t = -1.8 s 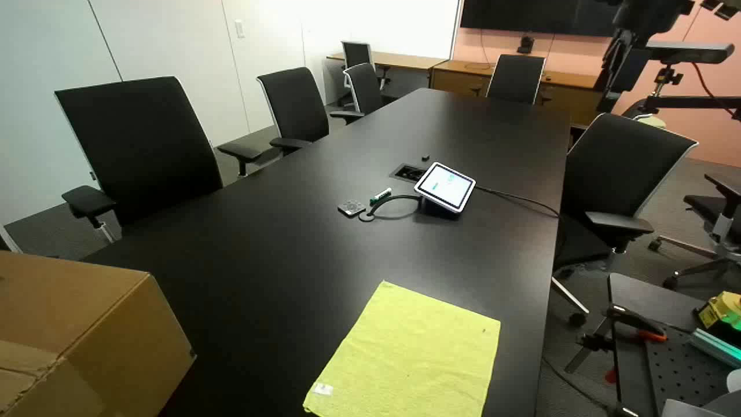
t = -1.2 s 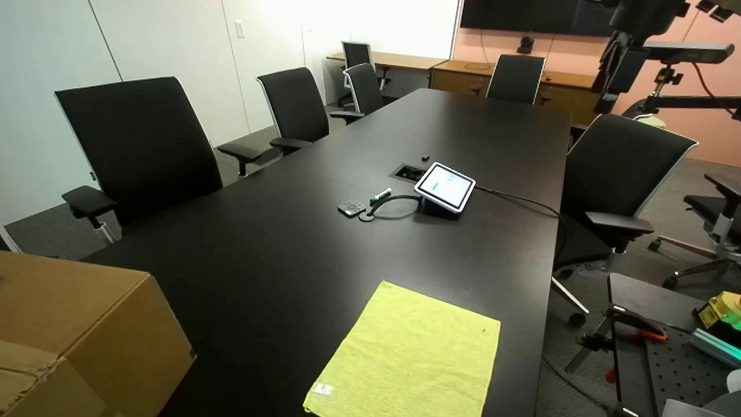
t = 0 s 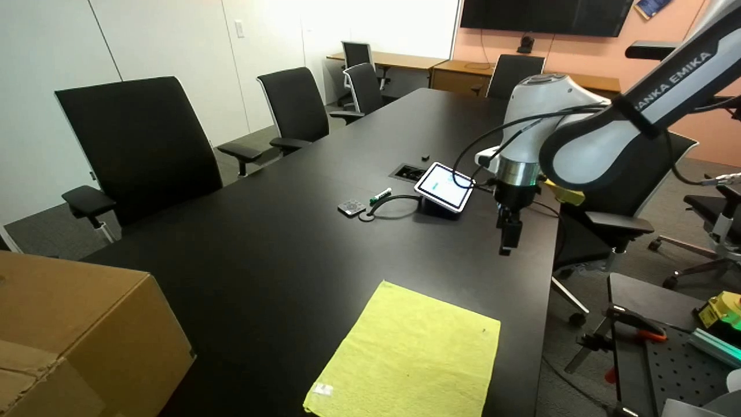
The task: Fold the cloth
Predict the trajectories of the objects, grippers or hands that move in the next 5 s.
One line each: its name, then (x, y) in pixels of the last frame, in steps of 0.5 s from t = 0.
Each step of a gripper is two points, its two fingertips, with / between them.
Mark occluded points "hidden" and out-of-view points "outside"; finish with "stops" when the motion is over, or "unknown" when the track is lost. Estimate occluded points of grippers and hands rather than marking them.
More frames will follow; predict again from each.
yellow cloth: (410, 361) (410, 361) (410, 361) (410, 361) (410, 361) (414, 358) (419, 354) (434, 343) (441, 335) (438, 330) (432, 326)
gripper: (500, 228)/(504, 253) (482, 257)/(481, 283) (480, 276)/(474, 303) (482, 297)/(478, 325) (477, 308)/(474, 336) (473, 307)/(470, 334) (471, 307)/(469, 322) (484, 302)/(483, 306) (488, 288)/(488, 291) (470, 268)/(469, 272) (455, 265)/(454, 269)

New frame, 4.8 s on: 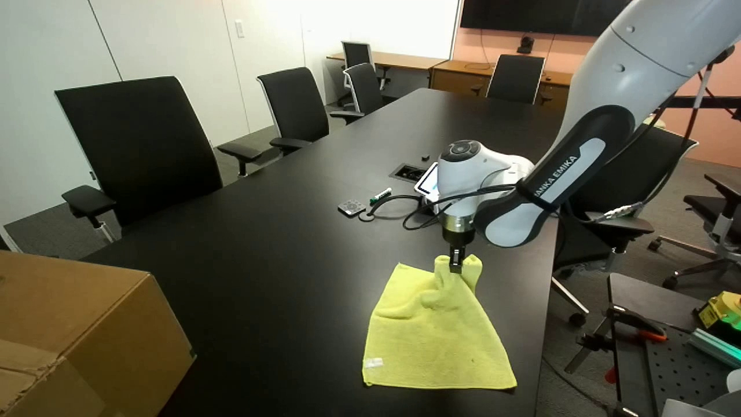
yellow cloth: (435, 328) (426, 324) (417, 320) (411, 324) stops
gripper: (458, 264)/(458, 268) (446, 261)/(444, 265) (426, 246)/(424, 250) (403, 253)/(401, 258) (384, 280)/(383, 282) (378, 284)/(372, 300) (404, 285)/(398, 314) (442, 301)/(441, 331) (455, 311)/(455, 343) (463, 313)/(462, 345) (464, 307)/(462, 338)

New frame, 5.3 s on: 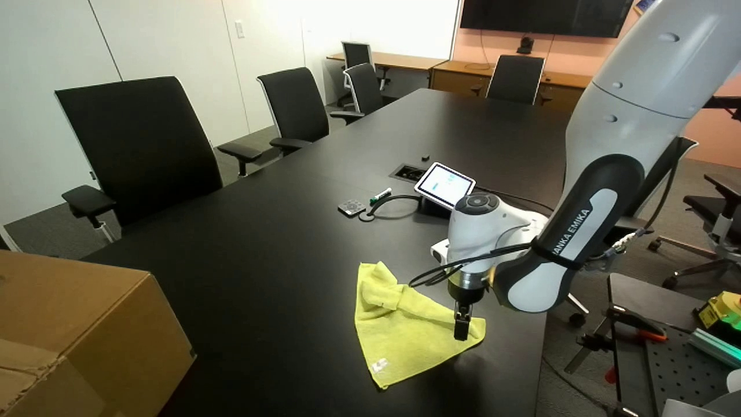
yellow cloth: (408, 327) (407, 326) (406, 324) (409, 319) (408, 318) (401, 323) (393, 327) (378, 330) (357, 332) (345, 333) (344, 332)
gripper: (462, 306)/(460, 337) (466, 313)/(464, 343) (462, 322)/(461, 335) (465, 316)/(464, 318) (460, 292)/(460, 294) (435, 306)/(436, 309) (413, 328)/(414, 331) (383, 340)/(384, 343) (353, 345)/(354, 347) (334, 324)/(341, 346) (331, 273)/(333, 313)

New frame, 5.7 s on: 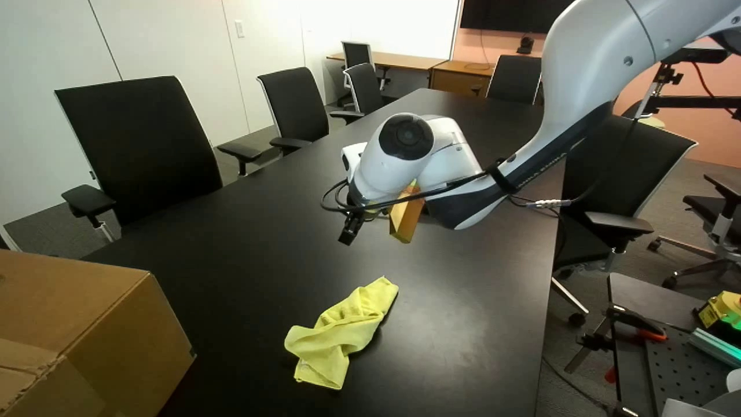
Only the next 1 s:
gripper: (359, 205)/(345, 236) (422, 186)/(409, 214) (489, 148)/(475, 175)

